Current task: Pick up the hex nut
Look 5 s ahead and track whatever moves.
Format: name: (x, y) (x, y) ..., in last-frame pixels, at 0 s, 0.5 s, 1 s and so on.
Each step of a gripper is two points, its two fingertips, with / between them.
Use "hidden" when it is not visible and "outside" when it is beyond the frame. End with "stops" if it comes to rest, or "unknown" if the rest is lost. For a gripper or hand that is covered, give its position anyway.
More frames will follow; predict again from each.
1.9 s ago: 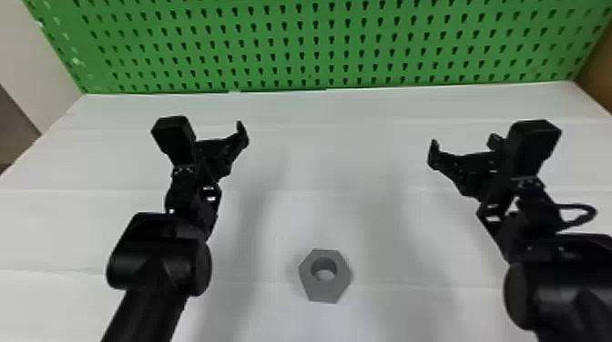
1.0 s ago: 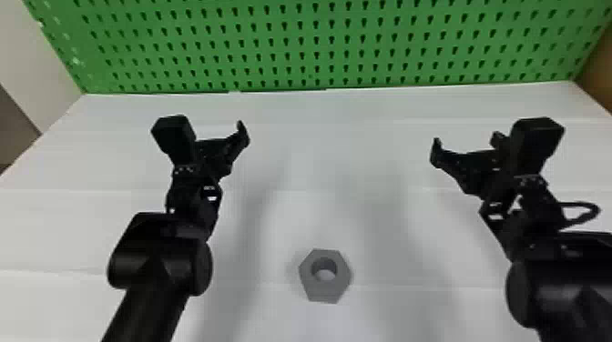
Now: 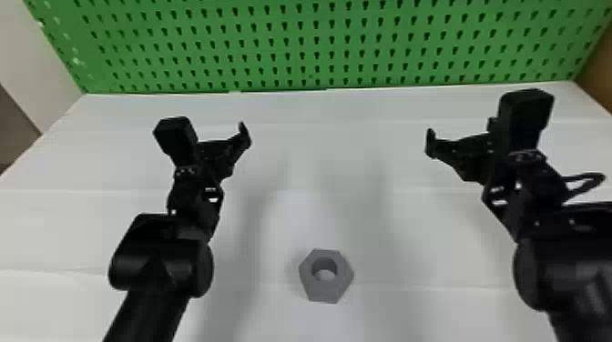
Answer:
robot's right gripper: (431, 135)/(488, 125) (424, 132)/(481, 119) (418, 145)/(474, 132) (406, 163)/(460, 148) (395, 169)/(446, 154) (377, 188)/(424, 172) (356, 205)/(399, 186) (343, 222)/(383, 202) (337, 234)/(376, 212) (329, 255)/(367, 232) (327, 273)/(364, 248)

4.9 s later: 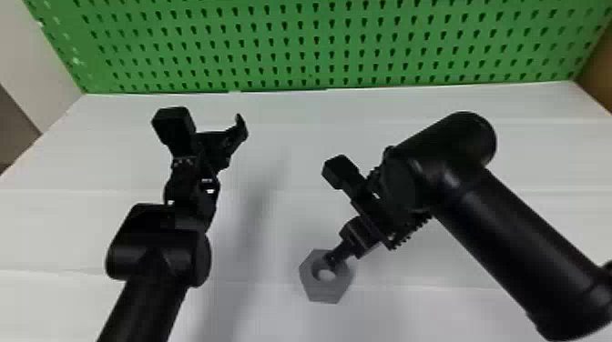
gray hex nut: (325, 276) (326, 276) (330, 268) (333, 262) (330, 253) (330, 226) (337, 192) (362, 162) (395, 141) (425, 132) (448, 137)
robot's right gripper: (327, 271)/(364, 247) (326, 277)/(363, 253) (325, 268)/(348, 251) (332, 262)/(341, 256) (331, 258)/(340, 251) (331, 227)/(341, 222) (338, 192)/(348, 188) (369, 160)/(380, 157) (402, 139)/(414, 137) (434, 129)/(447, 129) (466, 136)/(480, 137)

